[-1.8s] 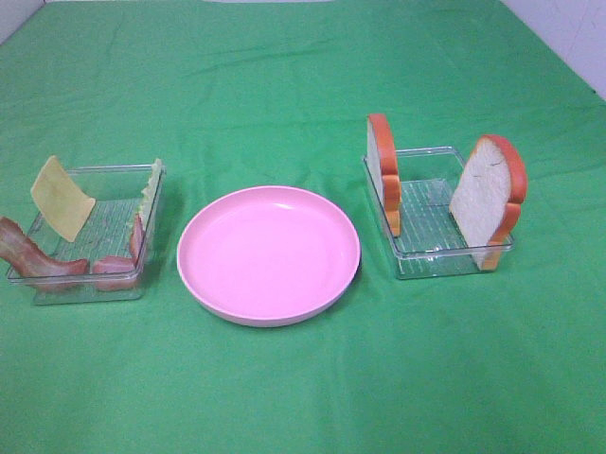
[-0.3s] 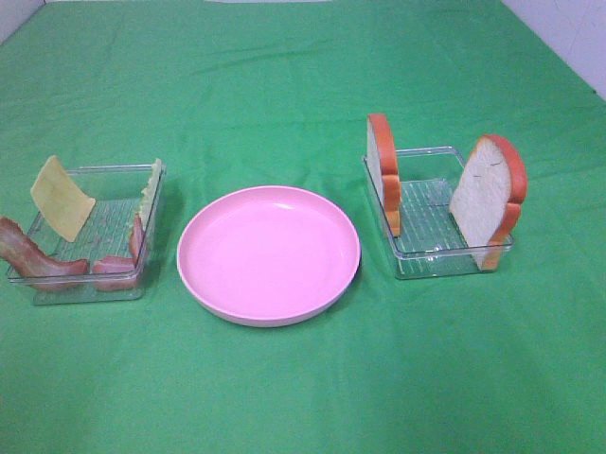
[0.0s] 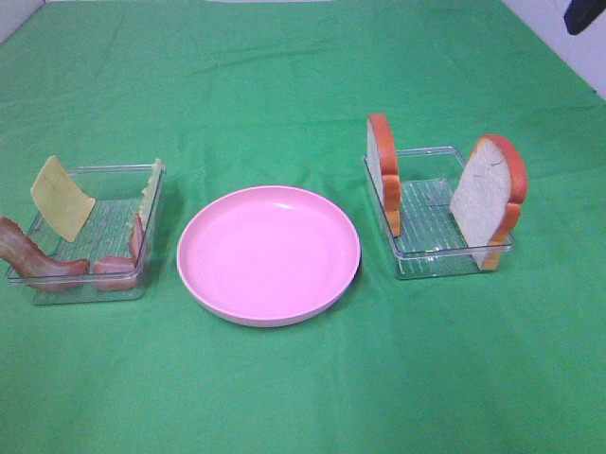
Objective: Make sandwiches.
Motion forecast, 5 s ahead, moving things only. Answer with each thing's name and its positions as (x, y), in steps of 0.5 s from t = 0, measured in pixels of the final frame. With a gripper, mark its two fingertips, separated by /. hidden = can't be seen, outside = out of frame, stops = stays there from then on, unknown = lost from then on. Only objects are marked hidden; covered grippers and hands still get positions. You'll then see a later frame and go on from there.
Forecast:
white bread slice: (383, 174) (383, 174) (383, 174) (383, 174) (383, 174) (383, 174) (388, 177) (390, 178) (395, 154) (401, 124) (406, 94)
right gripper: (572, 34)/(604, 47) (439, 34)/(510, 44) (366, 81)/(446, 89) (348, 127)/(425, 136) (345, 154)/(419, 162) (352, 168)/(409, 173) (371, 171)/(403, 171) (377, 172)/(403, 170) (384, 147)/(410, 144) (392, 116)/(419, 112) (399, 86)/(428, 80)

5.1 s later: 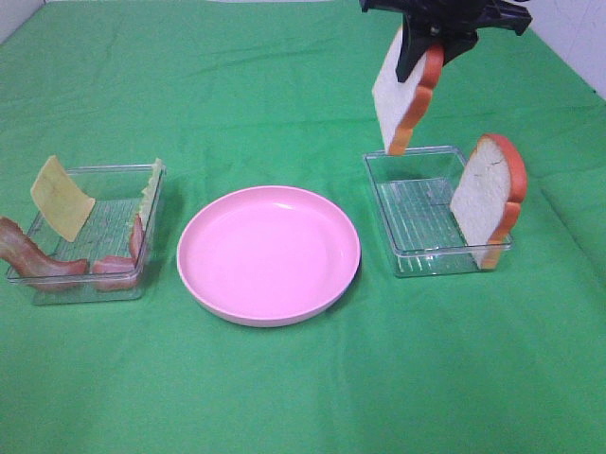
white bread slice: (407, 90) (330, 116) (279, 140) (258, 200) (253, 221) (256, 228) (266, 235) (272, 239) (279, 249) (283, 254) (283, 254)
right gripper: (401, 81)/(429, 76) (328, 106)/(361, 108) (280, 131)/(317, 145) (259, 193)/(293, 202) (254, 213)/(289, 221) (257, 219)/(292, 226) (254, 219)/(300, 235) (261, 217)/(313, 237) (290, 191)/(348, 208) (328, 148)/(414, 162) (452, 72)/(554, 74)

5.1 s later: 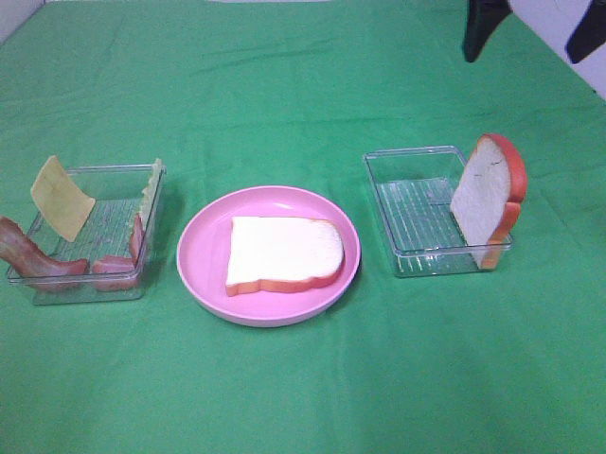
left gripper: outside outside outside outside outside outside outside outside (0, 113)/(26, 113) (64, 146)/(139, 148) (93, 172)/(183, 180)
right gripper: (469, 61)/(573, 62) (543, 61)/(604, 62) outside outside outside outside outside outside outside outside outside

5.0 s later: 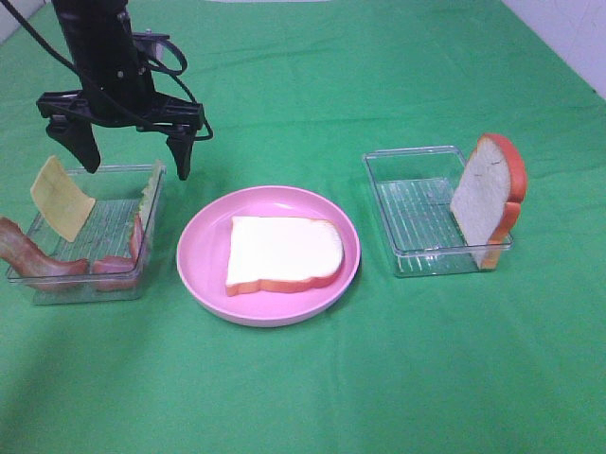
pale green lettuce leaf: (148, 199) (148, 199) (148, 199) (147, 199) (144, 184) (144, 111) (223, 138) (275, 180) (297, 209) (315, 236) (296, 240)
left gripper: (93, 172)/(183, 180) (98, 190)/(184, 198) (121, 197)/(169, 201) (136, 198)/(155, 200) (138, 175)/(147, 176) (134, 99)/(143, 99) (209, 126)/(219, 126) (259, 168)/(269, 168) (279, 199)/(287, 199) (294, 228)/(301, 228) (257, 221)/(288, 226)

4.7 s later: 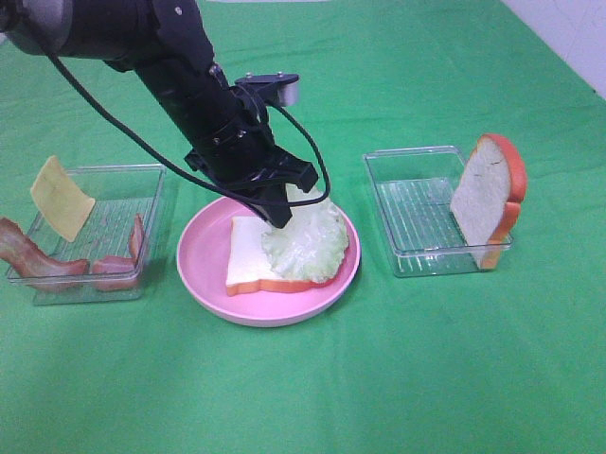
pale green lettuce leaf: (305, 236) (292, 242) (281, 247) stops
left gripper: (276, 226)/(283, 226) (248, 218)/(290, 227) (216, 207)/(292, 223) (163, 177)/(256, 190) (113, 157)/(219, 170) (70, 166)/(182, 185) (68, 213)/(177, 221) (80, 241)/(181, 249) (98, 253)/(180, 259) (115, 255)/(168, 258) (127, 255)/(154, 257)

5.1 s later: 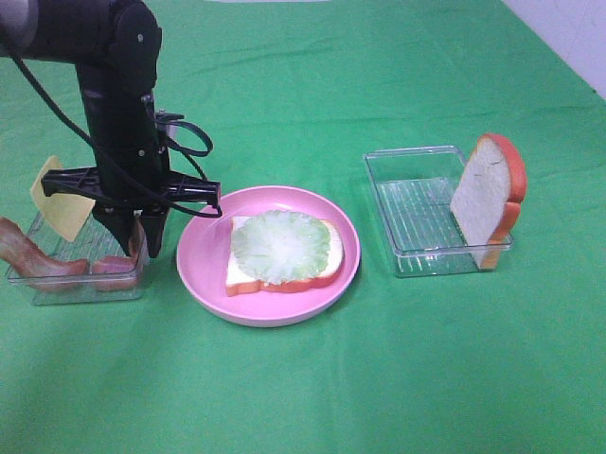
bacon strip: (122, 259) (120, 254) (119, 249) (140, 185) (234, 174) (308, 186) (329, 213) (324, 220) (297, 225) (275, 233) (267, 239)
left gripper: (129, 255)/(152, 257) (126, 246)/(143, 247) (123, 236)/(133, 237) (130, 173)/(139, 173) (219, 162)/(229, 160) (296, 176)/(305, 171) (319, 206)/(326, 201) (309, 214)/(317, 210) (269, 214)/(277, 213) (233, 216)/(253, 216) (208, 191)/(266, 191)

